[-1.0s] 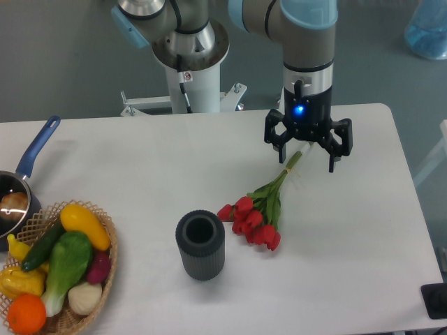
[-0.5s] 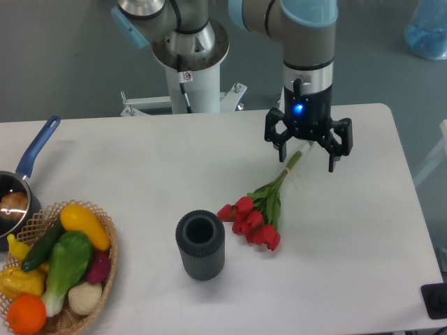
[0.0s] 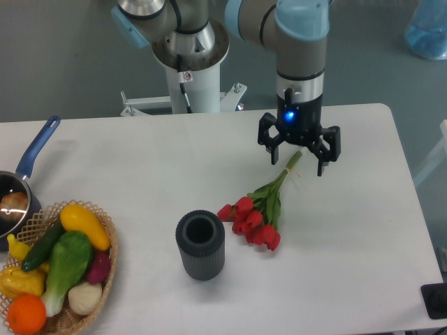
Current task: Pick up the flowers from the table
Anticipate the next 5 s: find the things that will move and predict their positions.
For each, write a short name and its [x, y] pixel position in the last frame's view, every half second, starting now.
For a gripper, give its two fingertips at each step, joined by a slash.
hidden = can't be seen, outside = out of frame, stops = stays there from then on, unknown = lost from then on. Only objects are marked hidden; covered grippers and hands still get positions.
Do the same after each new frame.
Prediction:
gripper: [320, 174]/[278, 163] [306, 164]/[272, 148] [298, 164]/[269, 143] [295, 173]/[267, 152] [289, 178]/[262, 157] [290, 186]/[262, 166] [284, 187]/[267, 175] [282, 187]/[271, 178] [282, 187]/[274, 181] [283, 187]/[276, 182] [289, 187]/[283, 183]

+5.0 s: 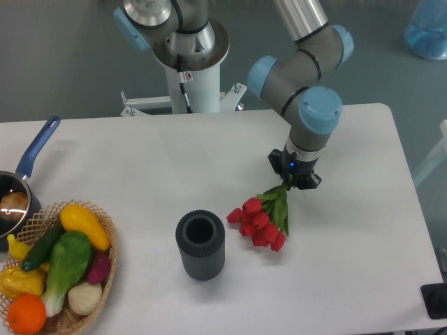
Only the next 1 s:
red tulip bouquet: [270, 209] [288, 213] [305, 231]
gripper: [289, 187]/[283, 183] [309, 189]/[302, 185] [323, 206]/[315, 203]

